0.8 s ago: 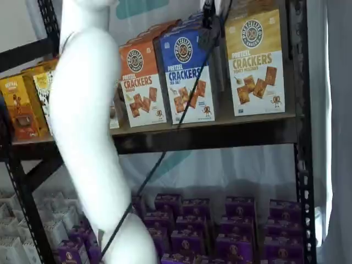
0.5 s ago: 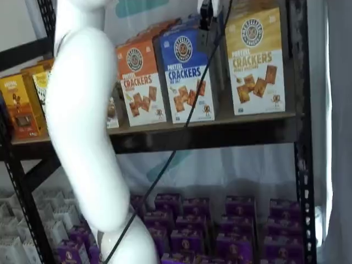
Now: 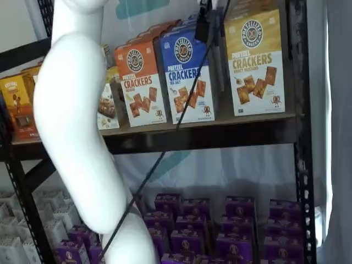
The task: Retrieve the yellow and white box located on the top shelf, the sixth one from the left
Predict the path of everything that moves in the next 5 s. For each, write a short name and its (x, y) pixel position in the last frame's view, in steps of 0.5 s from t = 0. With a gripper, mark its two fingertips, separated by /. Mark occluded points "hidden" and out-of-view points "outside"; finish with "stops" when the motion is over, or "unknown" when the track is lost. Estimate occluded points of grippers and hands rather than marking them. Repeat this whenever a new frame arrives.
yellow and white cracker box: (256, 63) (256, 63) (256, 63) (256, 63) (256, 63) (255, 64) (255, 64) (255, 64) (255, 64) (252, 63) (243, 63)
gripper: (201, 39)/(209, 20) (216, 30)/(222, 9) (228, 27)/(231, 4) (240, 35)/(242, 13) (245, 40)/(246, 23) (247, 43)/(247, 29) (247, 42)/(248, 29) (248, 41)/(248, 30) (247, 40)/(248, 29) (245, 36)/(246, 26) (234, 36)/(236, 25)

